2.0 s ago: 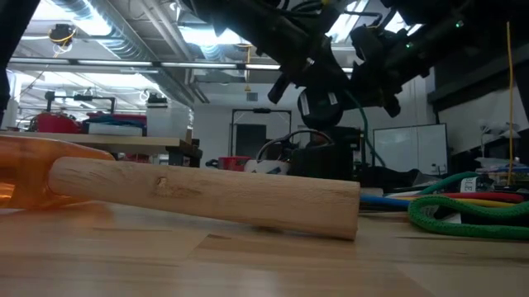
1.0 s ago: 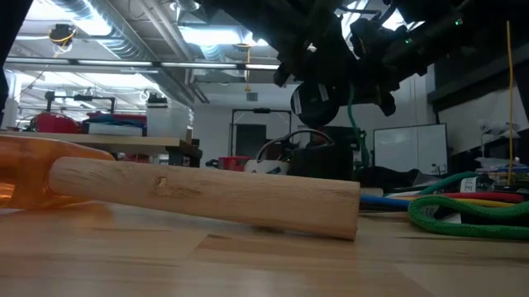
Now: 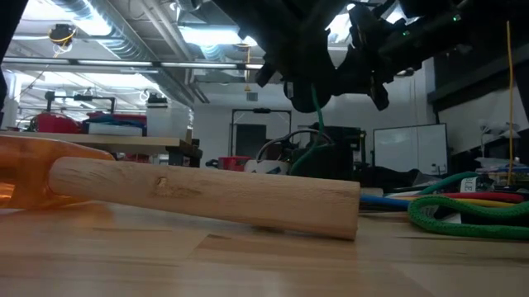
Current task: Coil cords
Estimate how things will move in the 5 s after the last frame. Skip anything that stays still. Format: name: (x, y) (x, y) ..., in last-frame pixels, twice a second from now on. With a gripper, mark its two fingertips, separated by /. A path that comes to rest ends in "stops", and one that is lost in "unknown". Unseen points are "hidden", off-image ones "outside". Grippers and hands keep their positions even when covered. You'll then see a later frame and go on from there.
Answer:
black cord spool: (308, 89) (311, 83) (315, 77) (318, 73) (318, 73) (316, 70) (314, 66) (312, 62) (306, 59) (303, 51) (315, 56)
green cord: (317, 136) (314, 135) (311, 133) (314, 132) (327, 131) (330, 129) (331, 127) (332, 125) (331, 127) (319, 131) (304, 135)
robot's left gripper: (340, 91)/(340, 91) (349, 81)/(349, 81) (356, 79)/(359, 77) (330, 107)/(341, 102) (328, 95)/(340, 89) (337, 83)/(348, 77) (343, 80)/(343, 79) (356, 60)/(356, 59) (347, 72)/(347, 72) (332, 92)/(332, 92) (301, 111)/(301, 111)
robot's right gripper: (318, 92)/(318, 92) (314, 81)/(314, 81) (311, 72)/(311, 72) (312, 71)/(312, 71) (321, 76)/(321, 76) (321, 77)/(321, 77) (321, 77)/(321, 78) (318, 69)/(318, 69) (312, 61)/(312, 62) (309, 43)/(309, 43) (320, 46)/(320, 46)

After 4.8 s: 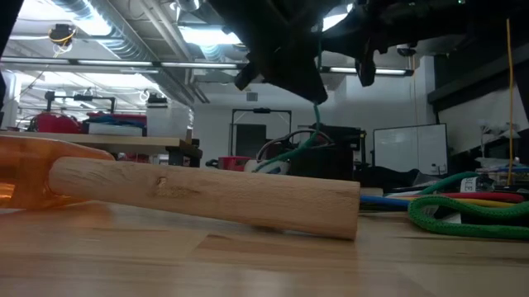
black cord spool: (302, 46) (334, 70) (355, 87) (360, 94) (361, 96) (362, 97) (363, 97) (364, 96) (368, 91) (371, 86) (341, 59)
green cord: (312, 134) (291, 137) (280, 137) (285, 133) (289, 125) (292, 117) (293, 115) (294, 113) (297, 111) (301, 109) (405, 127)
robot's left gripper: (322, 100)/(322, 100) (283, 115)/(283, 115) (293, 121)/(294, 121) (289, 122)/(293, 123) (275, 131)/(276, 131) (241, 154)/(246, 158) (228, 146)/(229, 147) (209, 27)/(209, 27) outside outside (156, 52)/(156, 52)
robot's right gripper: (310, 43)/(310, 44) (349, 63)/(349, 64) (374, 108)/(373, 108) (374, 109)/(374, 109) (374, 110)/(374, 110) (374, 110)/(373, 110) (375, 111)/(375, 112) (379, 109)/(379, 109) (384, 105)/(384, 105) (382, 103)/(382, 103) (350, 77)/(350, 77)

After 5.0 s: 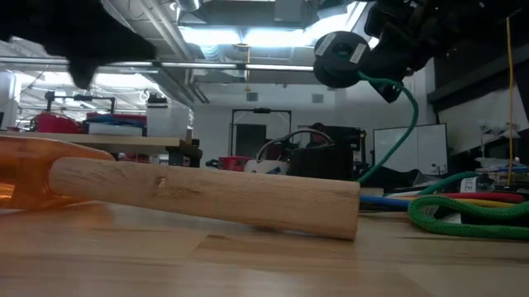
black cord spool: (341, 59) (341, 56) (341, 56) (340, 56) (333, 46) (324, 31) (326, 35) (330, 46) (334, 56) (353, 87) (351, 105)
green cord: (405, 127) (405, 125) (405, 125) (405, 125) (391, 121) (371, 117) (371, 119) (372, 124) (372, 130) (308, 108) (268, 93)
robot's left gripper: (156, 52)/(156, 52) (268, 86)/(268, 86) (307, 116)/(307, 116) (318, 123)/(319, 123) (325, 107)/(333, 100) (360, 123)/(371, 124) (357, 129)/(368, 130) (357, 142)/(361, 144) (340, 174)/(340, 174) (271, 153)/(271, 153) (297, 84)/(297, 84)
robot's right gripper: (350, 77)/(350, 77) (349, 74)/(349, 75) (349, 74)/(349, 75) (349, 74)/(349, 75) (340, 74)/(340, 75) (330, 51)/(330, 51) (330, 50)/(330, 50) (328, 41)/(328, 41) (341, 72)/(340, 73) (378, 108)/(378, 108) (366, 116)/(366, 116)

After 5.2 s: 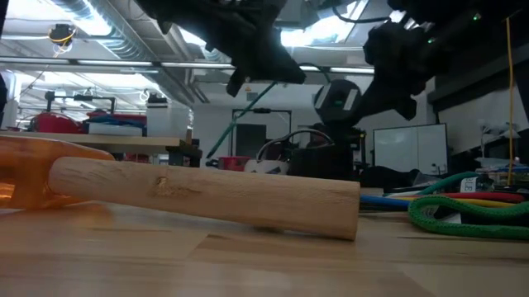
black cord spool: (339, 105) (307, 90) (301, 77) (303, 66) (306, 60) (308, 54) (311, 41) (308, 37) (303, 14) (303, 8) (306, 7)
green cord: (266, 91) (258, 120) (253, 125) (262, 123) (276, 120) (290, 123) (350, 125) (348, 121) (338, 103) stops
robot's left gripper: (304, 78)/(304, 78) (319, 76)/(319, 76) (304, 112)/(304, 112) (285, 129)/(287, 129) (277, 135)/(280, 136) (264, 146)/(265, 147) (265, 145)/(267, 146) (294, 113)/(302, 110) (324, 94)/(334, 90) (332, 114)/(342, 113) (332, 121)/(333, 121)
robot's right gripper: (352, 116)/(353, 116) (316, 108)/(317, 109) (302, 78)/(302, 78) (313, 81)/(313, 81) (316, 77)/(316, 78) (317, 68)/(317, 69) (318, 59)/(318, 60) (312, 57)/(312, 57) (304, 21)/(304, 22) stops

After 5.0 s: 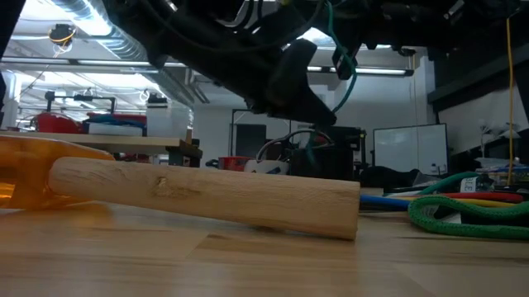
black cord spool: (306, 7) (312, 26) (317, 52) (324, 93) (328, 119) (321, 114) (310, 100) (305, 93) (297, 77) (293, 66) (292, 59)
green cord: (341, 102) (338, 115) (296, 120) (273, 127) (292, 111) (307, 82) (315, 73) (315, 79) (306, 91) (305, 89) (310, 78)
robot's left gripper: (332, 121)/(333, 121) (306, 157)/(306, 157) (249, 137)/(249, 137) (240, 138)/(240, 138) (284, 111)/(284, 111) (313, 69)/(313, 69) (318, 57)/(318, 57) (336, 57)/(336, 57) (327, 73)/(327, 73) (308, 94)/(310, 94) (304, 99)/(307, 98)
robot's right gripper: (305, 20)/(305, 21) (316, 44)/(316, 45) (324, 71)/(324, 72) (336, 107)/(336, 108) (342, 133)/(342, 133) (337, 131)/(337, 131) (323, 115)/(323, 115) (319, 116)/(319, 116) (303, 86)/(303, 87) (301, 81)/(302, 81) (300, 74)/(300, 75)

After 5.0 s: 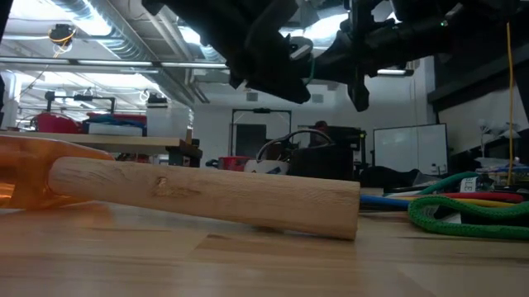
black cord spool: (292, 59) (298, 63) (312, 78) (322, 92) (323, 92) (324, 87) (323, 73) (318, 21) (318, 21) (318, 16) (317, 8)
green cord: (310, 78) (305, 85) (301, 99) (295, 124) (302, 127) (334, 140) (355, 135) (344, 107) (343, 108) (338, 103) (332, 93)
robot's left gripper: (304, 99)/(307, 98) (289, 113)/(289, 113) (269, 120)/(269, 120) (266, 120)/(266, 120) (267, 118)/(269, 118) (211, 145)/(210, 150) (252, 122)/(254, 124) (284, 130)/(288, 135) (300, 130)/(309, 131) (318, 110)/(329, 108) (316, 113)/(326, 111)
robot's right gripper: (300, 74)/(300, 75) (301, 70)/(301, 71) (327, 99)/(327, 100) (335, 110)/(335, 110) (335, 109)/(335, 110) (336, 105)/(336, 106) (333, 101)/(333, 102) (322, 43)/(322, 43) (322, 42)/(322, 42) (315, 35)/(314, 36) (311, 14)/(311, 14)

